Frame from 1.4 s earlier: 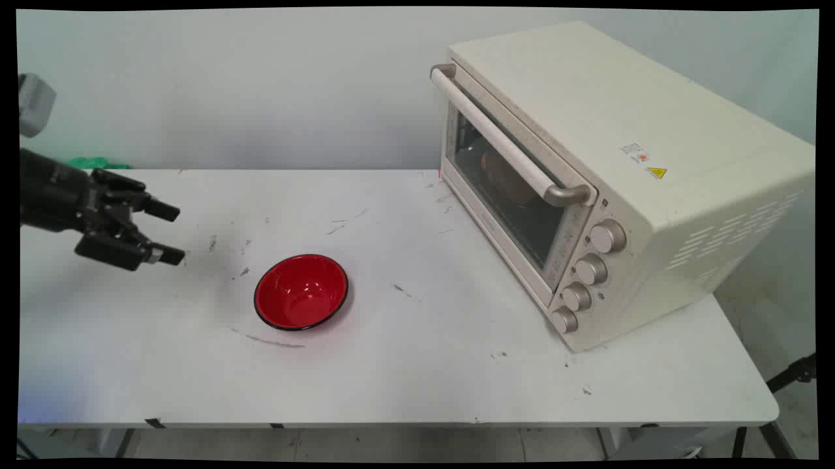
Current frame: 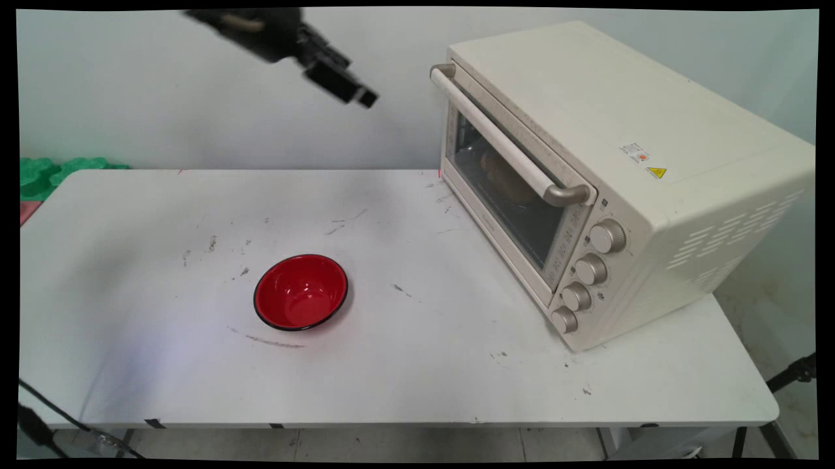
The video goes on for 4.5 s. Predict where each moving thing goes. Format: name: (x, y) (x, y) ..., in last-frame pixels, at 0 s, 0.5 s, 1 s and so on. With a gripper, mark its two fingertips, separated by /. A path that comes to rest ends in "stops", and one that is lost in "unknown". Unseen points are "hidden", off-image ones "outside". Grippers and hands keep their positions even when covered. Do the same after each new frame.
oven door with glass window and handle: (508, 180) (508, 180) (508, 180) (508, 180) (508, 180) (499, 183) (481, 192) (460, 204) (446, 217) (437, 229)
black robot gripper: (374, 96)/(369, 104) (418, 98)/(413, 106) (462, 100)/(456, 107) (497, 101)/(490, 107) (496, 103)/(489, 109) (482, 116)/(475, 122) (451, 143)/(444, 149) (414, 177)/(407, 184) (393, 199)/(386, 206) (373, 218)/(369, 225)

